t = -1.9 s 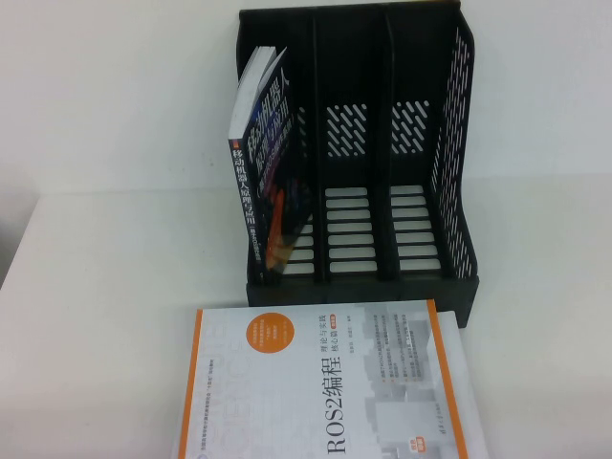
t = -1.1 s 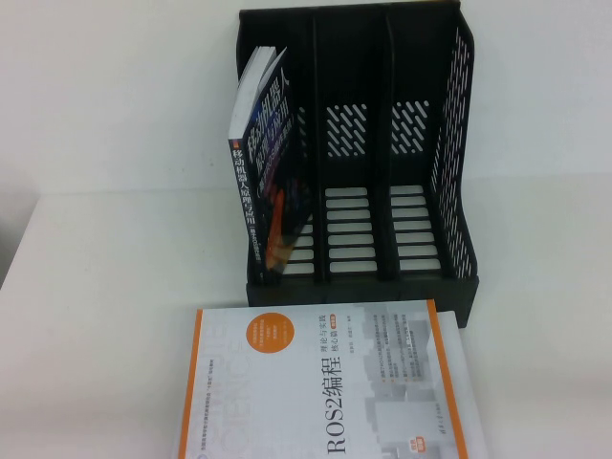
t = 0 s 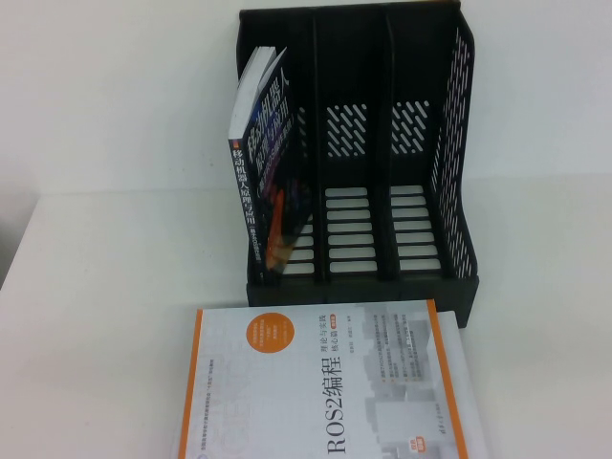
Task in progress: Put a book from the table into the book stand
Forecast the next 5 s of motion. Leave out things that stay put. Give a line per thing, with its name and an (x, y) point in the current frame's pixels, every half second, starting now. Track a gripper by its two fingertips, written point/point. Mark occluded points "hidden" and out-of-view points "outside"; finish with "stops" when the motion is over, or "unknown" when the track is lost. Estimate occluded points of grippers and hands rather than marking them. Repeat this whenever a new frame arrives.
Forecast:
white and orange ROS2 book: (320, 388) (320, 388) (320, 388) (319, 388) (312, 388) (278, 389) (251, 391) (244, 390) (233, 389) (211, 357) (197, 298)
robot's left gripper: outside outside (117, 394)/(117, 394) (189, 361)/(189, 361) (182, 355)/(205, 340) (134, 350)/(169, 322) (113, 397)/(143, 363) (140, 408)/(162, 371) (147, 396)/(159, 372) (140, 354)/(144, 347) (157, 243)/(166, 239)
robot's right gripper: outside outside (581, 377)/(581, 377) (474, 383)/(474, 383) (454, 389)/(455, 389) (400, 383)/(400, 382) (381, 374)/(381, 374) (380, 375)/(380, 375) (362, 370)/(363, 370) (380, 368)/(380, 367) (489, 282)/(489, 282)

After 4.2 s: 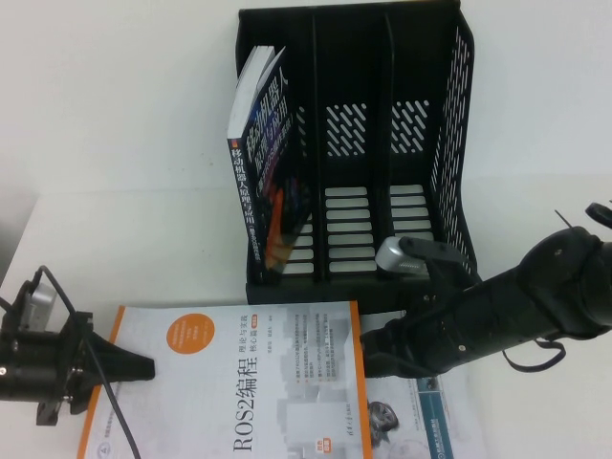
white and orange ROS2 book: (229, 388) (199, 336) (217, 265) (265, 183) (308, 119) (325, 128) (343, 138) (358, 145) (363, 145) stops
robot's left gripper: (152, 383)/(157, 373) (117, 313)/(123, 306) (192, 171)/(202, 166) (247, 68)/(258, 63) (260, 52)/(271, 47) (286, 56)/(297, 52) (300, 86)/(328, 77) (290, 5)/outside outside (97, 66)/(97, 66) (58, 142)/(59, 142)
robot's right gripper: (363, 370)/(363, 370) (433, 332)/(434, 332) (516, 258)/(516, 258) outside outside outside outside outside outside outside outside

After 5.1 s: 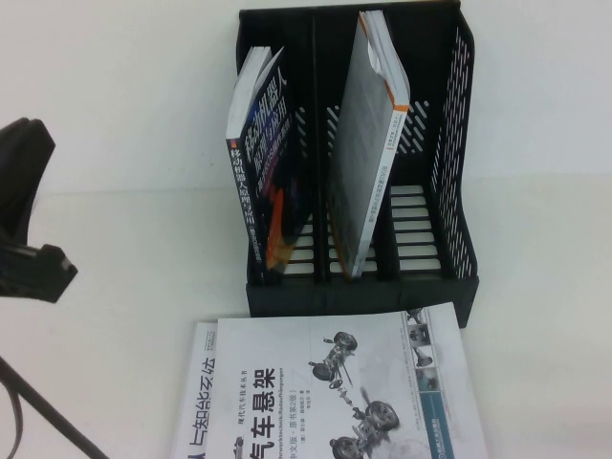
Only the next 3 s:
robot's left gripper: (53, 135)/(54, 135) (57, 144)/(57, 144) outside outside outside outside outside

